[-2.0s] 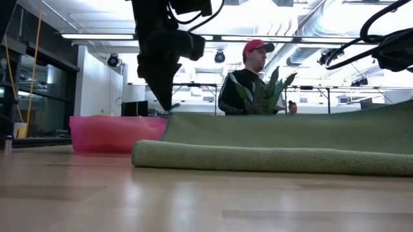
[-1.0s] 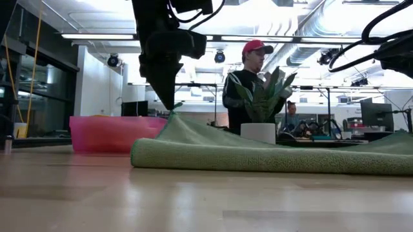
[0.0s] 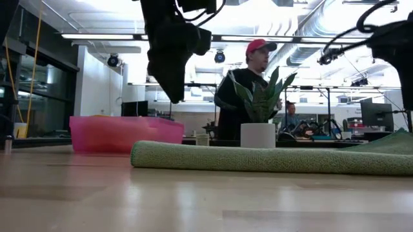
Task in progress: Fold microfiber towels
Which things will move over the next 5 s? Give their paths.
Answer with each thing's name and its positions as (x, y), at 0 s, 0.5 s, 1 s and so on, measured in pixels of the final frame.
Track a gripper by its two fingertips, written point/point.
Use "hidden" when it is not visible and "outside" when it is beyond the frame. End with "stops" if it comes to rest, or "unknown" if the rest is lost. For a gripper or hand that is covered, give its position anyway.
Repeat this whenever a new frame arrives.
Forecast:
green microfiber towel: (284, 158) (284, 158) (284, 158) (284, 159) (284, 159) (284, 159) (284, 159) (318, 153) (341, 144) (343, 132) (331, 130)
robot's left gripper: (176, 103)/(180, 100) (198, 85)/(202, 72) (203, 98)/(209, 85) (201, 105)/(208, 94) (196, 109)/(202, 98) (196, 109)/(201, 98) (186, 107)/(190, 98) (190, 14)/outside (195, 53)/(197, 36) (184, 115)/(184, 103) (180, 138)/(180, 129)
robot's right gripper: (412, 112)/outside outside (395, 140)/outside (369, 95)/(382, 111) outside outside outside outside outside (377, 76)/(377, 76) (297, 97)/(297, 97)

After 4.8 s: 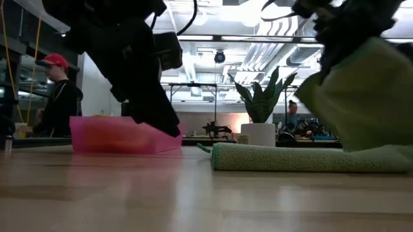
green microfiber towel: (341, 126) (317, 135) (299, 143) (303, 147) (308, 152) (308, 153) (308, 153) (307, 153) (327, 152) (344, 149) (352, 144)
robot's left gripper: (179, 134)/(178, 125) (188, 132)/(188, 121) (190, 130)/(191, 119) (190, 130)/(191, 119) (186, 118)/(186, 105) (199, 20)/outside outside outside (206, 29)/(207, 4) (268, 72)/(278, 48) (287, 151)/(289, 150)
robot's right gripper: (322, 87)/(322, 87) (265, 103)/(265, 103) (248, 112)/(248, 112) (246, 111)/(253, 117) (266, 79)/(284, 95) (351, 110)/(375, 129) (346, 146)/(375, 165) (332, 140)/(360, 161) (363, 155)/(365, 156) (392, 131)/(392, 131) (382, 126)/(382, 127)

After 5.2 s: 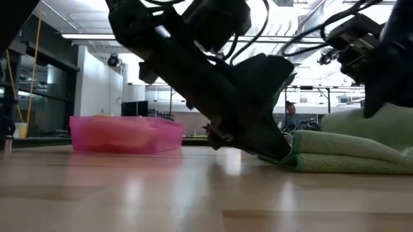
green microfiber towel: (354, 142) (350, 135) (333, 138) (316, 140) (257, 142) (257, 142) (248, 150) (244, 150) (244, 148) (247, 148) (288, 148)
robot's left gripper: (289, 162)/(291, 162) (295, 165)/(295, 165) (285, 162)/(285, 162) (272, 162)/(272, 162) (237, 127)/(237, 127) (268, 60)/(268, 60) (237, 145)/(237, 145) (221, 139)/(221, 139) (213, 112)/(213, 112) (200, 165)/(200, 165) (224, 164)/(224, 164)
robot's right gripper: (370, 121)/(370, 121) (323, 117)/(323, 117) (294, 123)/(294, 123) (286, 113)/(304, 128) (299, 93)/(322, 109) (300, 88)/(322, 104) (302, 87)/(323, 103) (304, 90)/(326, 105) (305, 90)/(327, 105) (308, 91)/(329, 106) (333, 95)/(353, 111)

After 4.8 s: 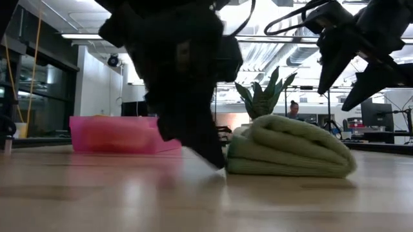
green microfiber towel: (287, 148) (289, 148) (290, 148) (289, 148) (273, 146) (259, 118) (253, 77) (250, 52) (247, 51) (239, 50) (235, 51)
robot's left gripper: (223, 166)/(223, 166) (190, 100)/(190, 100) outside outside outside outside (167, 6)/outside (221, 9)/outside (236, 41)/(227, 1) (221, 60)/(211, 24) (204, 52)/(202, 49)
robot's right gripper: (320, 96)/(342, 110) (327, 106)/(346, 127) (310, 129)/(333, 153) (285, 145)/(308, 170) (275, 150)/(283, 159) (251, 99)/(251, 100) (255, 30)/(255, 31) (258, 24)/(258, 24) (255, 25)/(255, 25) (246, 20)/(246, 20) (246, 24)/(246, 24)

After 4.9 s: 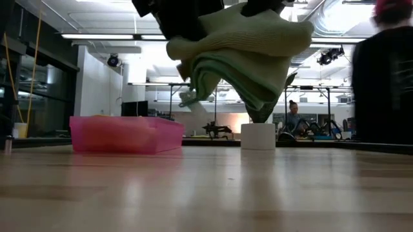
green microfiber towel: (241, 50) (209, 54) (177, 58) (170, 70) (170, 83) (179, 76) (186, 84) (188, 93) (172, 105) (154, 111) (148, 114)
robot's left gripper: (210, 54)/(205, 40) (181, 43)/(181, 42) (152, 42)/(152, 41) (151, 60)/(151, 60) (148, 76)/(148, 76) (161, 61)/(161, 61) (154, 74)/(154, 74) (177, 72)/(177, 72) (164, 90)/(164, 90) (140, 99)/(140, 99) (132, 106)/(132, 106)
robot's right gripper: (246, 23)/(246, 23) (249, 30)/(247, 37) (262, 38)/(261, 50) (264, 35)/(264, 46) (263, 35)/(264, 46) (262, 34)/(265, 45) (262, 34)/(265, 45) (261, 35)/(264, 46) (261, 35)/(265, 46) (261, 35)/(265, 46) (258, 33)/(262, 45)

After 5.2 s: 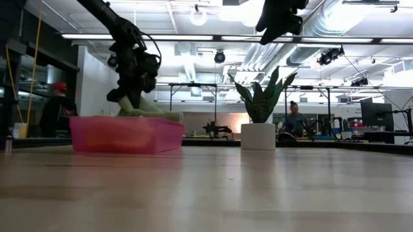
robot's left gripper: (134, 111)/(135, 110) (129, 119)/(134, 117) (140, 99)/(148, 97) (178, 102)/(178, 102) (172, 122)/(172, 122) (173, 122)/(173, 122) (152, 95)/(152, 95) (142, 112)/(142, 112) (141, 132)/(141, 132) (153, 96)/(153, 96) (175, 115)/(175, 115)

